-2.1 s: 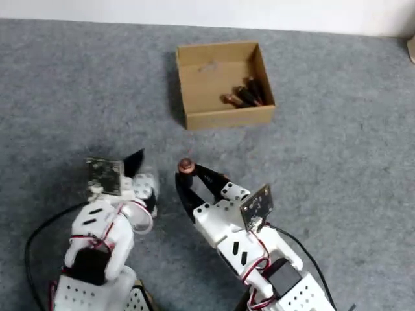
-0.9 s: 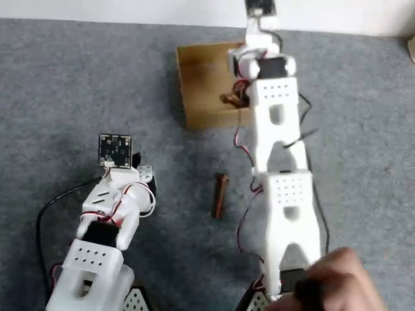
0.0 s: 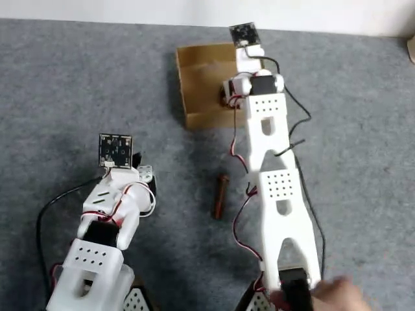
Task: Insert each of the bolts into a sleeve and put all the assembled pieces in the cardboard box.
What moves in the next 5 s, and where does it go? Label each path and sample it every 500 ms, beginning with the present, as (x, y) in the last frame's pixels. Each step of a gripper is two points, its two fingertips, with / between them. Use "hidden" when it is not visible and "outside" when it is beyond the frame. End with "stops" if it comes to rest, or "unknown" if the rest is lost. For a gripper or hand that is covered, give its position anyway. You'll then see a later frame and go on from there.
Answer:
left gripper: (139, 153)/(143, 153) (139, 153)/(143, 153) (139, 153)/(143, 153) (138, 150)/(143, 149) (137, 146)/(142, 145) (178, 160)/(186, 169) (205, 191)/(220, 198) (209, 198)/(226, 204) (171, 163)/(188, 169) (105, 158)/(121, 154) (45, 181)/(62, 166)
right gripper: (232, 96)/(250, 91) (236, 79)/(258, 78) (265, 81)/(295, 81) (270, 134)/(297, 134) (276, 187)/(299, 186) (276, 201)/(297, 202) (275, 203)/(296, 205) (275, 203)/(296, 205) (268, 203)/(289, 203) (227, 207)/(247, 202) (171, 211)/(190, 201)

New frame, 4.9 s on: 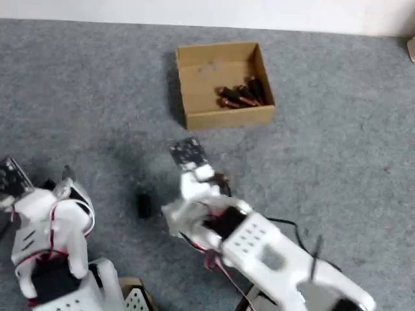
left gripper: (50, 180)/(67, 166) (27, 185)/(45, 167) stops
right gripper: (179, 213)/(198, 202) (139, 204)/(157, 196) (137, 207)/(155, 199) (134, 211)/(151, 203) (135, 211)/(151, 203) (140, 207)/(156, 200) (140, 207)/(155, 201) (140, 209)/(154, 203) (138, 211)/(151, 205) (137, 212)/(150, 206) (140, 207)/(153, 202)

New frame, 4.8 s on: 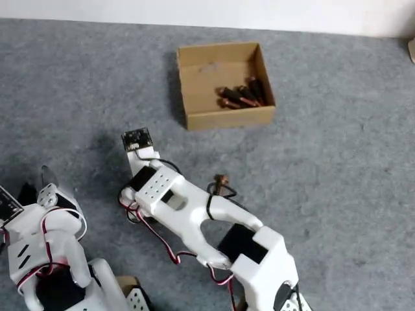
copper bolt: (220, 196) (220, 196) (220, 196) (220, 196) (220, 196) hidden hidden hidden hidden (235, 151) (218, 140)
black sleeve: hidden hidden hidden hidden (299, 190) (298, 193) (296, 197) (289, 195) (280, 192) (266, 184) (240, 177)
left gripper: (27, 183)/(44, 166) (29, 182)/(47, 165) (54, 183)/(71, 169) (111, 185)/(128, 181) (169, 188)/(186, 192) (199, 193)/(215, 200) (211, 198)/(225, 204) (218, 192)/(230, 197) (224, 184)/(233, 188) (226, 157)/(235, 162) (213, 145)/(224, 149)
right gripper: (139, 211)/(152, 205) (141, 203)/(154, 198) (163, 197)/(177, 192) (216, 193)/(232, 189) (268, 189)/(287, 186) (288, 190)/(307, 188) (287, 195)/(305, 193) (280, 193)/(297, 191) (272, 189)/(289, 187) (256, 181)/(274, 178) (232, 176)/(248, 171)

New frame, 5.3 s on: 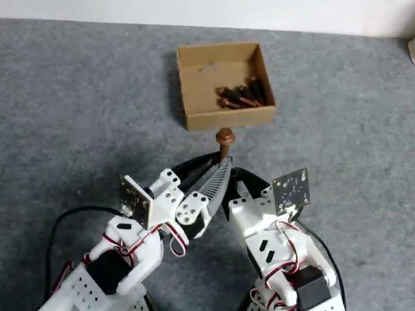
copper bolt: (224, 150) (224, 149) (224, 150) (225, 153) (227, 155) (232, 159) (239, 164) (246, 168) stops
black sleeve: (233, 174) (232, 175) (231, 176) (230, 177) (231, 179) (233, 178) (236, 177) (238, 176) (253, 177) (269, 183) (275, 187)
left gripper: (220, 154)/(230, 157) (219, 156)/(231, 159) (219, 158)/(231, 160) (220, 160)/(232, 162) (223, 164)/(233, 166) (224, 165)/(236, 168) (221, 162)/(239, 167) (218, 159)/(241, 166) (217, 156)/(242, 160) (216, 167)/(238, 174) (224, 171)/(242, 179)
right gripper: (226, 174)/(241, 168) (225, 174)/(239, 169) (223, 175)/(238, 170) (223, 177)/(237, 171) (223, 178)/(238, 172) (225, 177)/(241, 171) (227, 176)/(244, 170) (230, 175)/(247, 169) (243, 175)/(261, 171) (260, 180)/(278, 178) (267, 183)/(284, 182)

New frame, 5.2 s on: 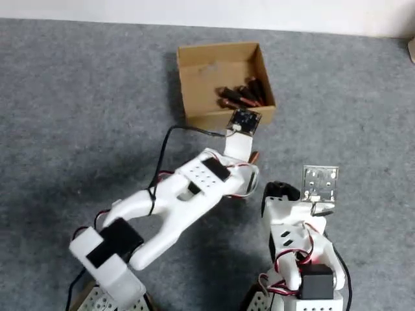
copper bolt: (248, 169) (248, 169) (248, 169) hidden hidden hidden (163, 148) (153, 171) (145, 203) (144, 216) (143, 221)
left gripper: (228, 171)/(245, 180) (228, 168)/(244, 177) (228, 165)/(245, 175) (233, 165)/(248, 173) (238, 164)/(251, 172) (222, 161)/(235, 166) (176, 152)/(187, 155) (145, 167)/(148, 174) (135, 190)/(136, 206) (133, 205)/(137, 216) (129, 216)/(139, 215)

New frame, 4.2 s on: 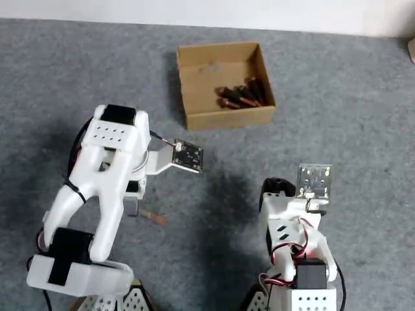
copper bolt: (145, 214) (144, 218) (143, 223) (142, 226) (142, 226) (142, 226) (142, 228) (142, 228) (143, 209) (162, 152) (173, 139)
black sleeve: (274, 185) (274, 185) (274, 185) (274, 185) (274, 185) (274, 185) (274, 185) (274, 185) (274, 185) (274, 185) (239, 179)
left gripper: (135, 198)/(136, 216) (131, 210)/(138, 216) (127, 221)/(139, 215) (125, 230)/(141, 215) (127, 230)/(143, 215) (129, 231)/(144, 216) (130, 236)/(144, 221) (132, 234)/(143, 222) (136, 208)/(146, 201) (156, 147)/(167, 147) (167, 135)/(178, 137)
right gripper: (266, 181)/(282, 179) (266, 181)/(282, 179) (266, 181)/(282, 179) (266, 181)/(282, 179) (266, 181)/(282, 179) (266, 181)/(282, 179) (266, 181)/(282, 179) (266, 181)/(282, 179) (266, 181)/(282, 179) (266, 181)/(282, 179) (231, 177)/(247, 173)

